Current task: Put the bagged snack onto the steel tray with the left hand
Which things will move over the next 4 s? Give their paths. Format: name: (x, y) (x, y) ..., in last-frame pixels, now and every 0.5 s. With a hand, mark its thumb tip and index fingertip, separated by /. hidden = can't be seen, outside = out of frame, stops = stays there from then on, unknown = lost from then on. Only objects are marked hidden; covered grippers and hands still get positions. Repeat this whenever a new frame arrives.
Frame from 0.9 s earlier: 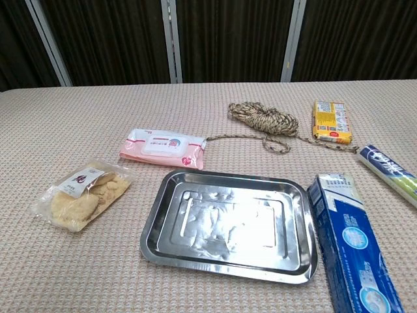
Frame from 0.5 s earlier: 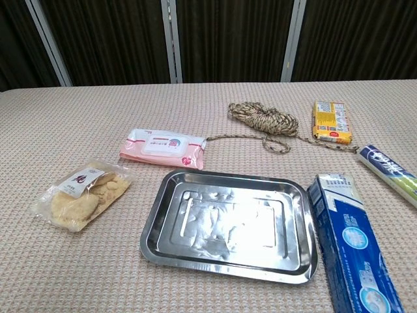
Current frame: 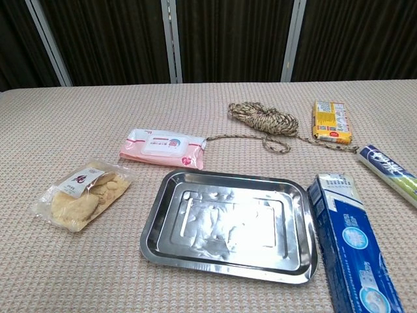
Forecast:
clear bag of snacks: (84, 195) (84, 195) (84, 195) (84, 196) (85, 195) (96, 184) (166, 195) (209, 209) (210, 222)
left robot hand with orange fingertips: outside outside (38, 209)/(85, 140) (59, 216)/(101, 155) (84, 218)/(115, 173) (104, 198)/(126, 161) (170, 205)/(201, 161) (200, 191)/(233, 129) (184, 163)/(214, 80)

